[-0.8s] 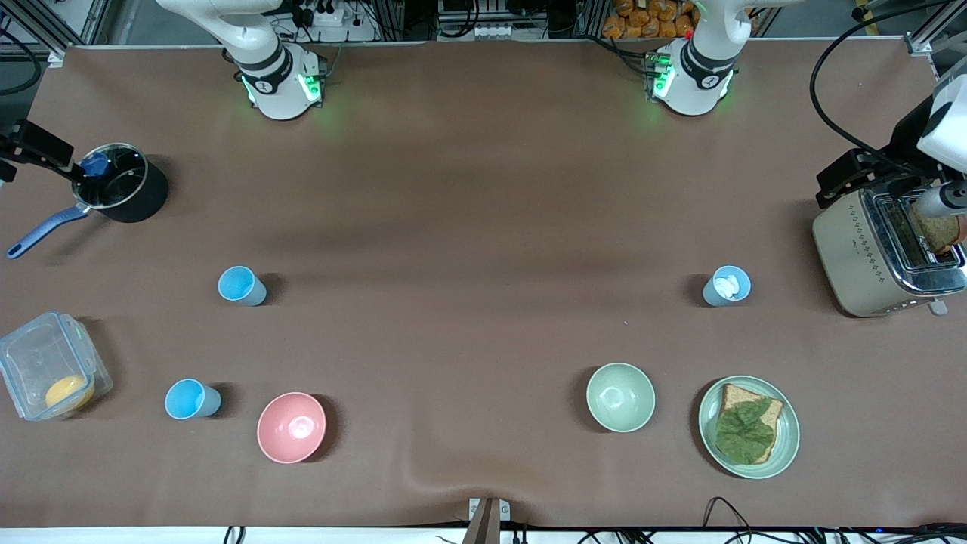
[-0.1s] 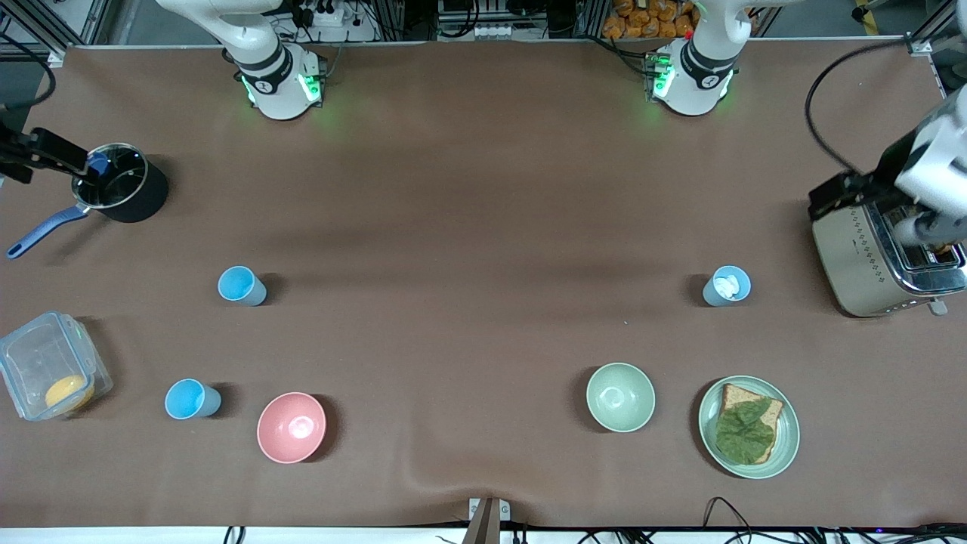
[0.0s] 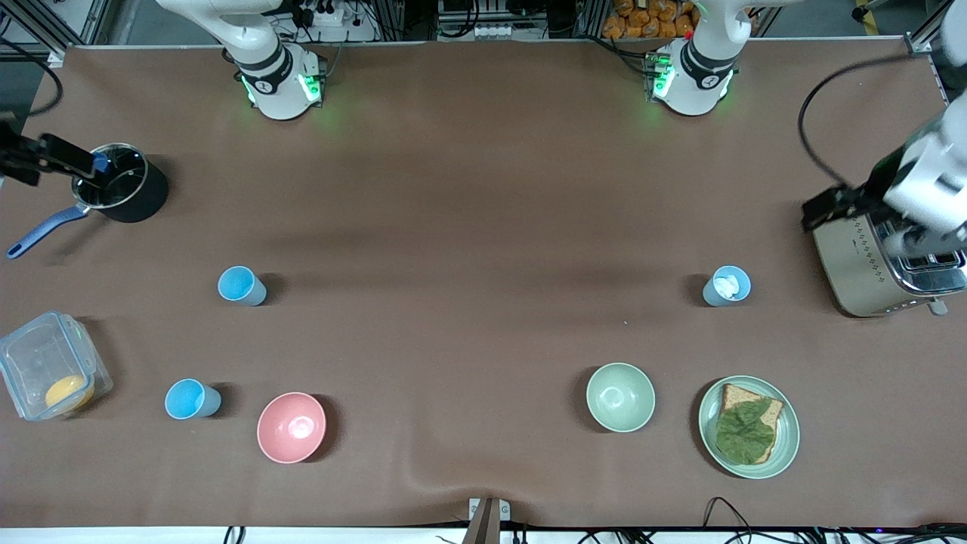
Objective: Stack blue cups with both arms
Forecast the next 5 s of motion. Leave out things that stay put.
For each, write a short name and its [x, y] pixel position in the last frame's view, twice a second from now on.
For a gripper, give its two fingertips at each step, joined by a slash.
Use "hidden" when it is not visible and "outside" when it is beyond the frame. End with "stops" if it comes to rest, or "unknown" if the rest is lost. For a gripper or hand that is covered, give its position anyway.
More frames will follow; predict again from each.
blue cup: [242, 286] [242, 286] [242, 286] [242, 286] [238, 284] [228, 282] [220, 279] [215, 278] [245, 277] [295, 273] [378, 259]
pale blue cup with white contents: [727, 286] [727, 286] [727, 286] [727, 286] [706, 285] [655, 283] [595, 276] [507, 255] [487, 251] stops
robot's left gripper: [807, 229]/[867, 222] [762, 271]/[812, 268] [740, 288]/[782, 284] [734, 289]/[773, 285] [741, 289]/[752, 288] [715, 297]/[716, 297] [598, 266]/[599, 265] [512, 243]/[513, 243] [495, 245]/[498, 244] [481, 254]/[508, 237] [601, 271]/[642, 244]
robot's right gripper: [42, 181]/[102, 182] [126, 249]/[175, 250] [172, 281]/[213, 283] [197, 284]/[235, 287] [218, 286]/[236, 288] [225, 289]/[227, 289] [203, 277]/[204, 277] [197, 276]/[199, 276] [230, 276]/[232, 277] [278, 270]/[280, 271] [369, 256]/[370, 256]

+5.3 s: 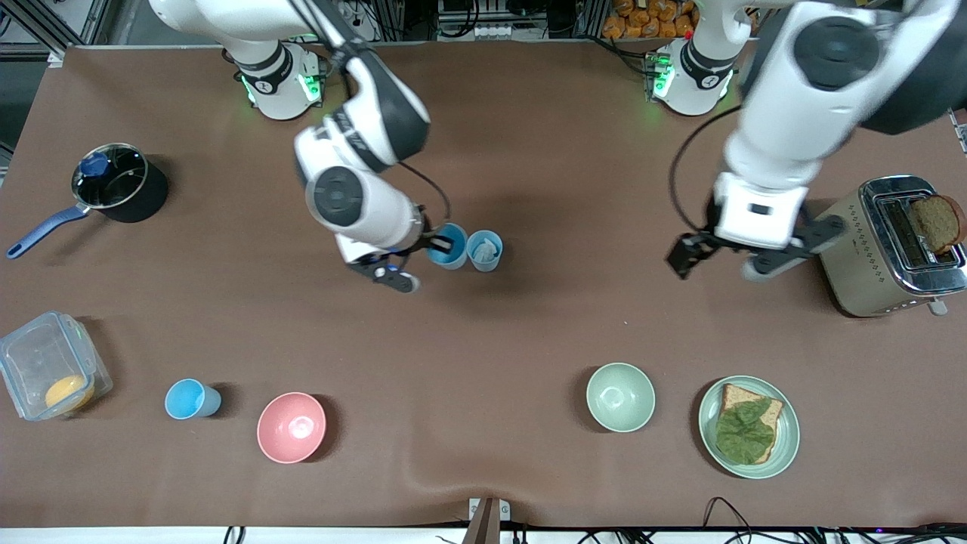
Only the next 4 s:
blue cup: [447, 246] [479, 252] stops
robot's left gripper: [685, 274]/[733, 250] [774, 265]/[828, 250] [805, 231]/[865, 225] [803, 220]/[862, 214] [807, 219]/[868, 213] [808, 212]/[869, 206] stops
robot's right gripper: [435, 242]/[436, 242] [464, 244]/[466, 245] [467, 240]/[469, 241] [471, 241]/[474, 243] [438, 240]/[464, 253] [296, 247]/[343, 256] [170, 233]/[219, 236] [107, 196]/[161, 196] [93, 191]/[150, 191]

